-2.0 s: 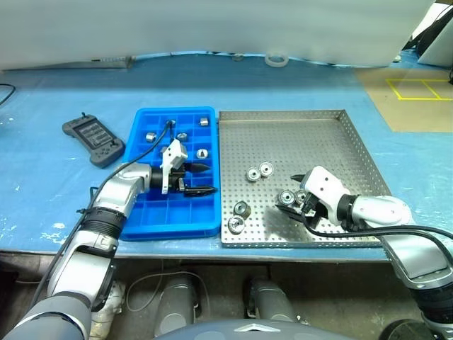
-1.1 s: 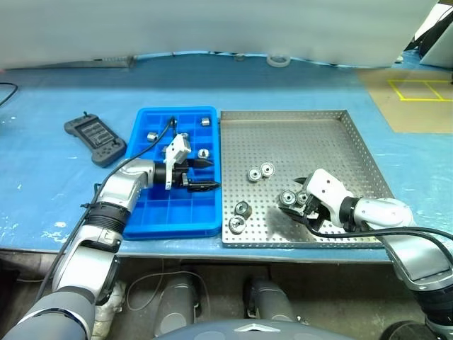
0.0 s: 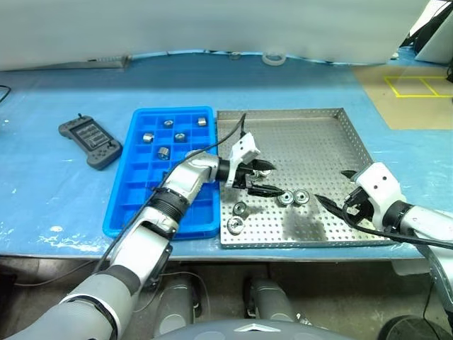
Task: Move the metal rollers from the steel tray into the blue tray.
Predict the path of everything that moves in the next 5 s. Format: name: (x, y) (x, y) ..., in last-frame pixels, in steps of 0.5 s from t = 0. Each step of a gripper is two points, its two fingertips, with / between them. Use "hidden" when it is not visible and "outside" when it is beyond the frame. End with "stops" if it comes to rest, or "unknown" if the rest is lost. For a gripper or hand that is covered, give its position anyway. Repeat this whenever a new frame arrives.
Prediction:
metal roller: (285, 198) (282, 199) (280, 195) (280, 193) (282, 171) (250, 147) (254, 159) (264, 157) (273, 156) (272, 157) (270, 145)
metal roller: (301, 197) (297, 195) (295, 193) (294, 191) (297, 169) (266, 141) (271, 156) (281, 153) (287, 155) stops
left gripper: (276, 168)/(285, 192) (290, 191)/(298, 215) (283, 186)/(290, 203) (282, 186)/(289, 202) (287, 166)/(293, 178) (253, 141)/(262, 152) (259, 154)/(265, 166) (269, 152)/(275, 163) (276, 151)/(282, 162) (276, 152)/(282, 163) (274, 140)/(280, 150)
right gripper: (314, 195)/(340, 172) (319, 200)/(348, 181) (321, 203)/(351, 183) (316, 200)/(345, 181) (311, 198)/(340, 178) (274, 186)/(294, 159) (272, 166)/(292, 138) (271, 166)/(287, 132) (273, 164)/(280, 144) stops

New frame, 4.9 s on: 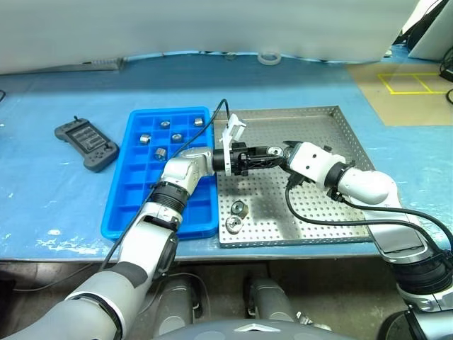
metal roller: (275, 154) (253, 111) (210, 128) (167, 144) (140, 159) (144, 162) (147, 166) (147, 167) hidden hidden (142, 168)
metal roller: (290, 153) (289, 169) (283, 170) (277, 171) (273, 173) (275, 176) (276, 178) (277, 177) (267, 144) (267, 145) (265, 147)
metal roller: (239, 209) (236, 209) (240, 209) (243, 210) (247, 210) (246, 210) (245, 210) (248, 210) (244, 210) stops
left gripper: (278, 149)/(285, 159) (257, 107)/(263, 115) (213, 123)/(220, 133) (169, 139)/(176, 151) (141, 152)/(149, 165) (145, 152)/(155, 166) (149, 152)/(162, 168) (184, 133)/(195, 150) (245, 137)/(254, 147) (258, 136)/(264, 144) (265, 139)/(271, 148)
right gripper: (276, 162)/(283, 142) (274, 174)/(283, 157) (268, 174)/(277, 158) (261, 175)/(271, 160) (258, 176)/(267, 162) (259, 178)/(269, 165) (260, 180)/(270, 167) (262, 179)/(271, 166) (253, 149)/(259, 130) (253, 151)/(258, 132) (251, 155)/(255, 134)

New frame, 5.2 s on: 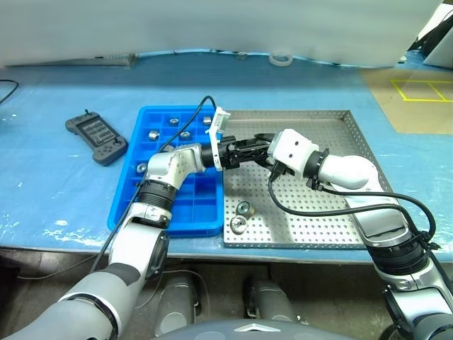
metal roller: (264, 148) (263, 148) (263, 148) (240, 142) (203, 132) (157, 128) (150, 159) (144, 189) (139, 208) hidden hidden
left gripper: (268, 140)/(273, 149) (269, 142)/(274, 149) (269, 142)/(274, 149) (246, 136)/(252, 144) (209, 125)/(216, 134) (163, 122)/(171, 132) (157, 146)/(167, 162) (151, 170)/(163, 191) (156, 178)/(167, 198) (196, 144)/(205, 153) (236, 111)/(242, 108)
right gripper: (251, 157)/(254, 135) (250, 157)/(254, 135) (250, 157)/(253, 135) (248, 161)/(254, 136) (247, 166)/(256, 140) (241, 169)/(252, 142) (237, 170)/(247, 144) (234, 172)/(243, 145) (235, 172)/(244, 146) (243, 171)/(255, 145) (251, 169)/(266, 144)

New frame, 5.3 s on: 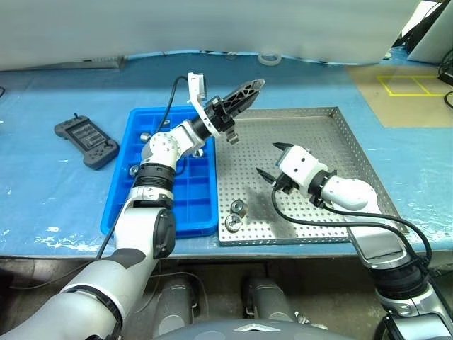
metal roller: (229, 130) (244, 129) (247, 128) (246, 129) (247, 131) (248, 131) (249, 124) (246, 120) stops
metal roller: (233, 139) (246, 137) (250, 136) (250, 137) (253, 141) (255, 141) (257, 136) (255, 132) stops
left gripper: (260, 91)/(265, 81) (275, 86)/(281, 72) (278, 83)/(286, 69) (272, 83)/(279, 70) (251, 79)/(255, 70) (246, 109)/(251, 107) (247, 118)/(255, 124) (253, 116)/(262, 119) (251, 116)/(261, 121) (251, 115)/(259, 119) (251, 113)/(258, 116)
right gripper: (256, 168)/(273, 144) (242, 155)/(260, 135) (240, 145)/(258, 129) (242, 138)/(254, 129) (246, 143)/(257, 135) (250, 144)/(260, 136) (252, 138)/(262, 131) (250, 134)/(260, 126) stops

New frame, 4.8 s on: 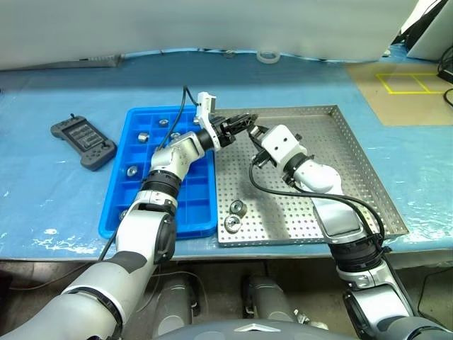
metal roller: (132, 171) (132, 171) (133, 171) (138, 169) (144, 167) (146, 166) (145, 166) (147, 165) (152, 163) stops
metal roller: (127, 215) hidden (128, 215) (131, 212) (136, 209) (135, 208) (135, 208) (137, 207) (140, 206) hidden hidden
metal roller: (245, 119) (243, 118) (199, 110) (181, 128) (171, 153) (160, 180) (159, 184) (162, 187) stops
metal roller: (253, 130) (252, 129) (222, 125) (213, 128) (211, 134) (209, 136) (208, 137) (209, 137) (214, 137) stops
metal roller: (238, 208) (238, 208) (239, 209) (242, 209) (245, 209) (244, 209) (244, 209) (245, 209) (248, 209) stops
metal roller: (232, 223) (232, 223) (233, 224) (235, 224) (239, 224) (238, 223) (237, 223) (239, 223) (242, 224) stops
left gripper: (251, 113)/(258, 116) (249, 112)/(256, 114) (205, 103)/(212, 108) (187, 121)/(194, 130) (178, 146)/(184, 158) (167, 175)/(171, 187) (168, 178)/(172, 191) (173, 178)/(179, 193) (178, 177)/(186, 194) (183, 178)/(192, 195) (184, 179)/(195, 197)
right gripper: (248, 134)/(258, 126) (247, 132)/(256, 124) (226, 131)/(233, 121) (228, 137)/(234, 128) (236, 145)/(242, 138) (240, 151)/(245, 144) (240, 151)/(245, 144) (244, 163)/(248, 155) (256, 198)/(257, 184) (264, 226)/(257, 200) (262, 228)/(249, 194)

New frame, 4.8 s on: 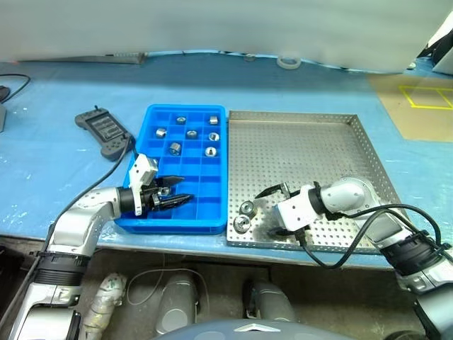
metal roller: (151, 164) (154, 163) (154, 163) (154, 163) (155, 163) (148, 165) hidden (140, 169) (140, 169) (143, 167) (145, 166)
metal roller: (214, 137) (215, 137) (215, 137) (216, 137) (216, 137) hidden (203, 137) stops
metal roller: (248, 209) (248, 209) (246, 208) (238, 203) (252, 200) (262, 165) (270, 140) (270, 140) (268, 140) (231, 151) (194, 163)
metal roller: (242, 224) (243, 224) (243, 223) (243, 218) (257, 214) (261, 177) (264, 152) (264, 151) (260, 151) (233, 140) (206, 128)
left gripper: (185, 178)/(195, 196) (184, 178)/(195, 196) (185, 176)/(195, 194) (186, 175)/(196, 193) (187, 174)/(197, 191) (233, 158)/(242, 168) (253, 141)/(260, 144) (263, 147)/(271, 150) (261, 149)/(268, 153) (233, 139)/(241, 143) (205, 128)/(213, 133)
right gripper: (267, 232)/(254, 198) (257, 224)/(245, 192) (248, 219)/(238, 188) (244, 208)/(239, 194) (258, 204)/(254, 191) (266, 172)/(267, 160) (273, 148)/(278, 138) (273, 147)/(277, 137) (271, 147)/(276, 137) (268, 145)/(272, 138) (265, 143)/(267, 140)

